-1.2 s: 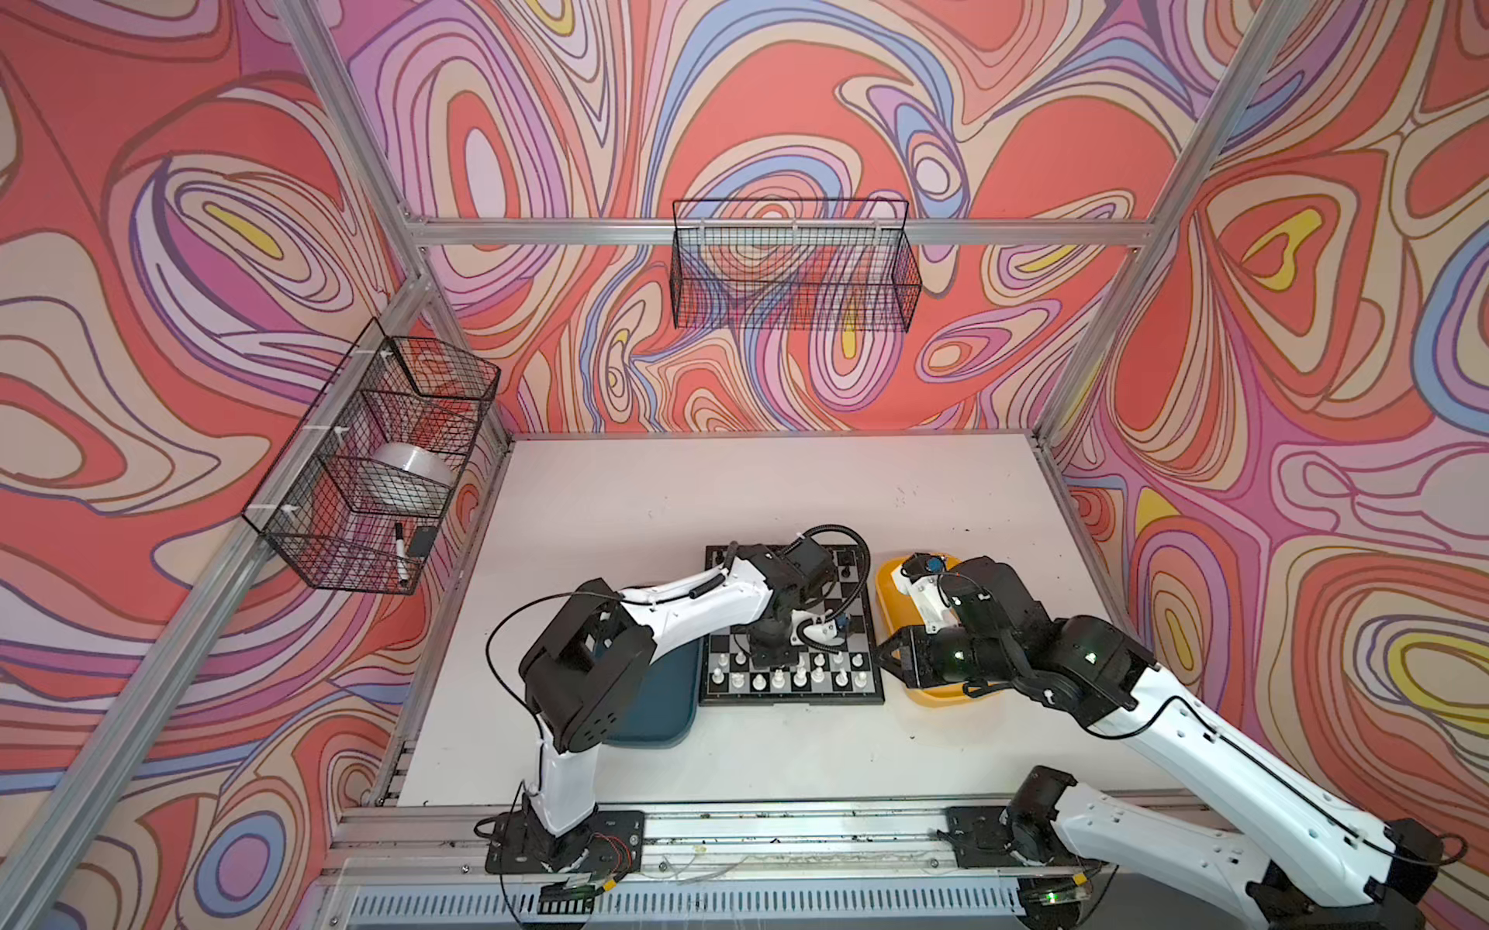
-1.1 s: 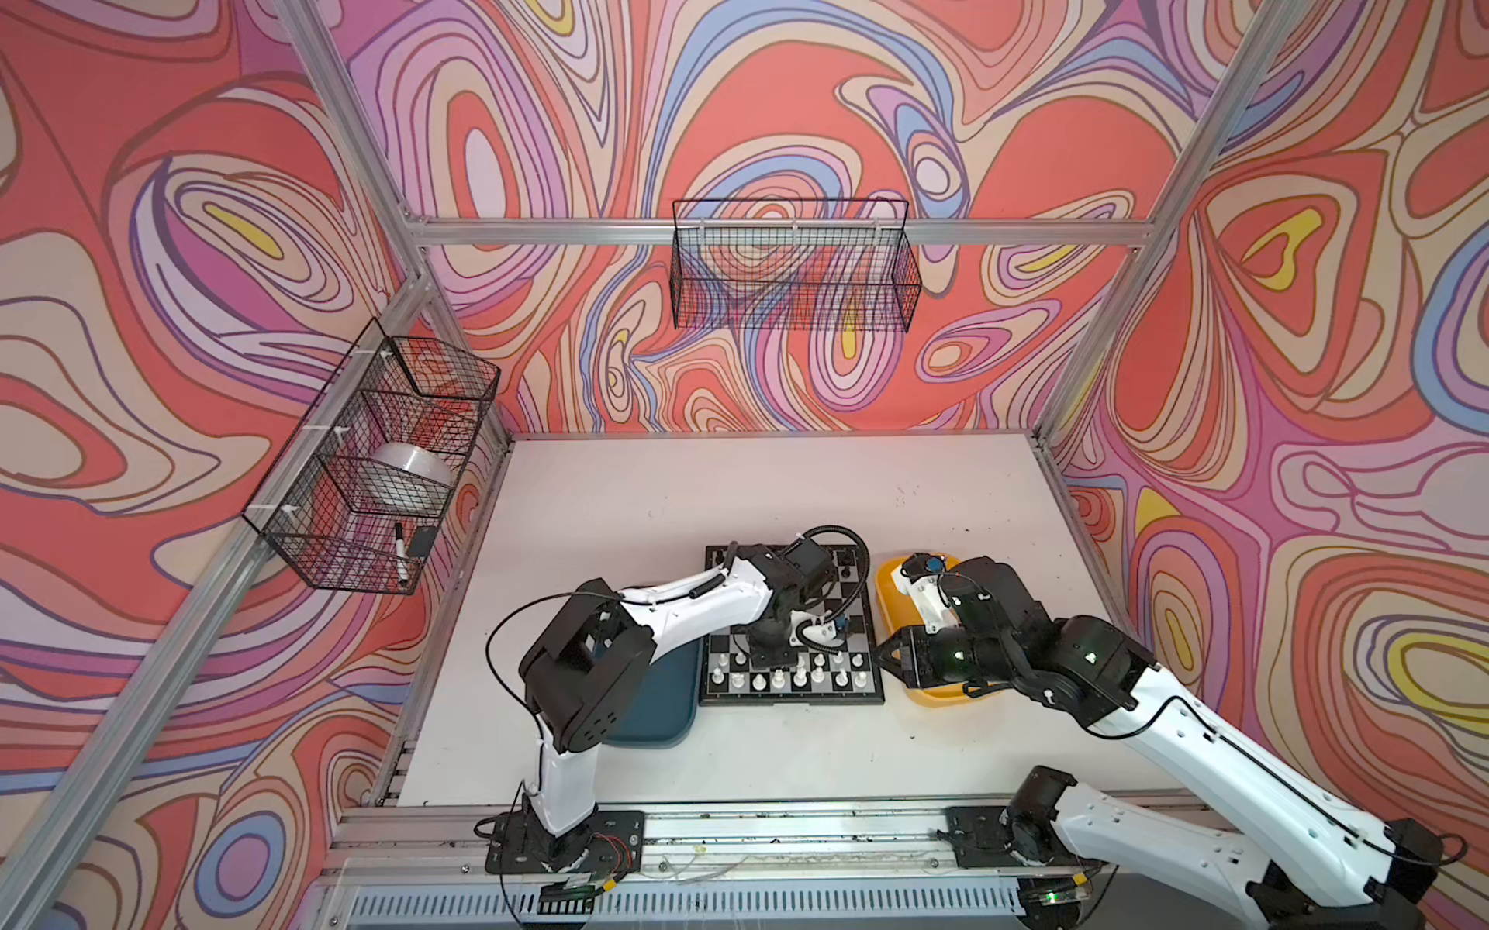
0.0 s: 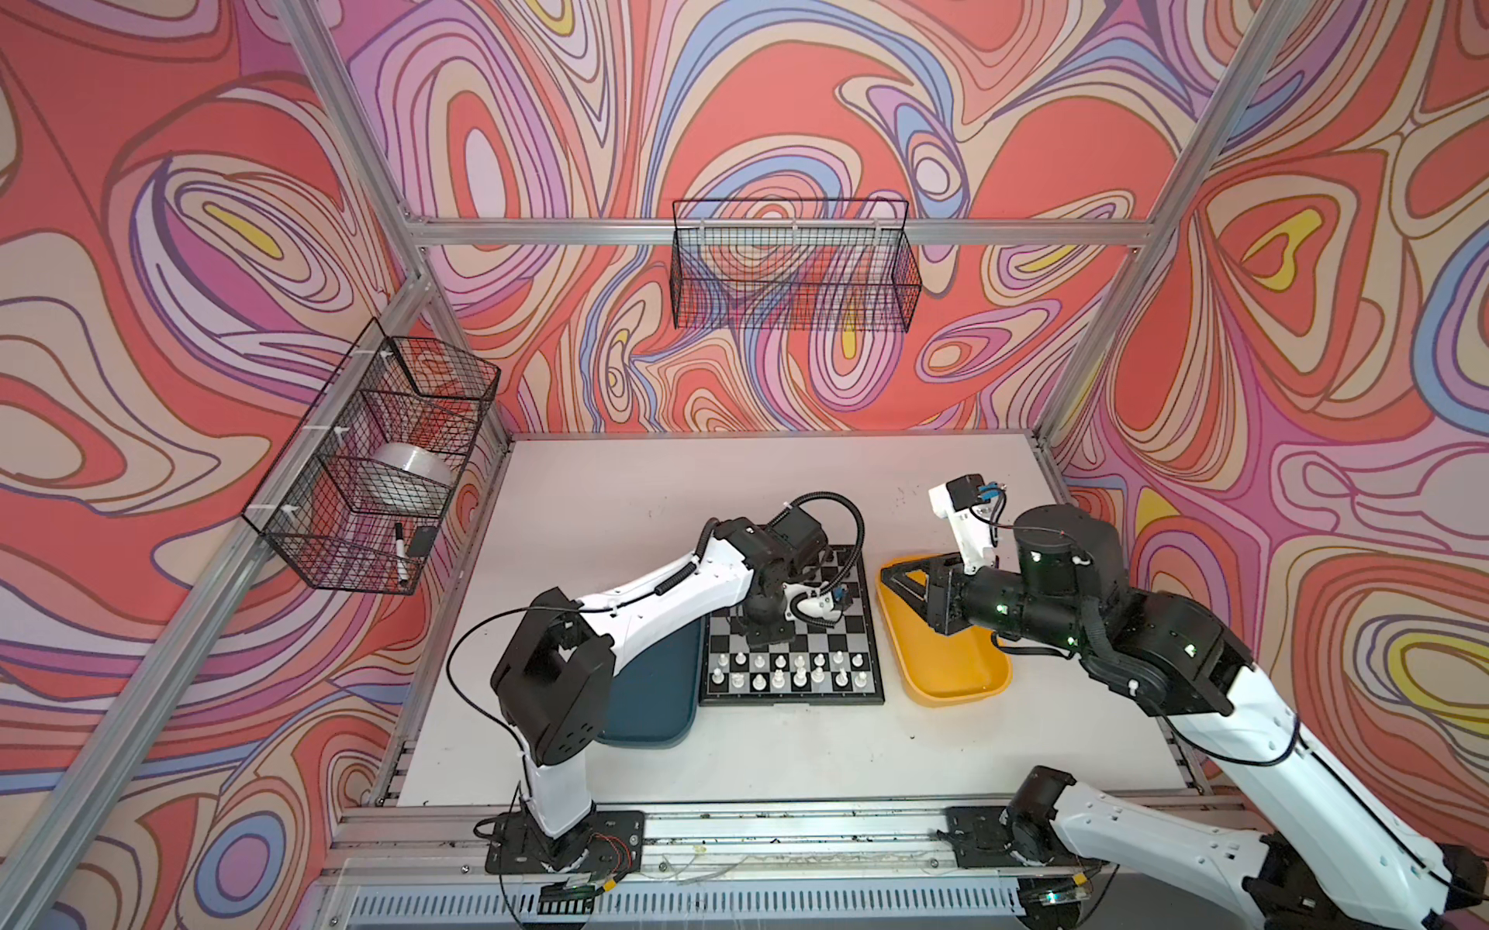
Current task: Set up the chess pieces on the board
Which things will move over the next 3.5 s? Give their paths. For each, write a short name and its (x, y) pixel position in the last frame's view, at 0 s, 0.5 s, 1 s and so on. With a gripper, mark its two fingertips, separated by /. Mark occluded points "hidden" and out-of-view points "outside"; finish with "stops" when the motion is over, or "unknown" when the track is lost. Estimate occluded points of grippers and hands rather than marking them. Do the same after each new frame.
robot's left gripper: (774, 621)/(776, 642) (716, 546)/(732, 575) (658, 525)/(694, 553) (584, 535)/(642, 538) (556, 560)/(614, 555) (560, 575)/(616, 571) (557, 581)/(613, 574) (559, 569)/(614, 562)
robot's right gripper: (882, 574)/(890, 572) (891, 531)/(928, 530) (881, 521)/(948, 523) (951, 527)/(1015, 536) (956, 547)/(1015, 557) (955, 550)/(1012, 559) (950, 537)/(1004, 544) (942, 536)/(995, 542)

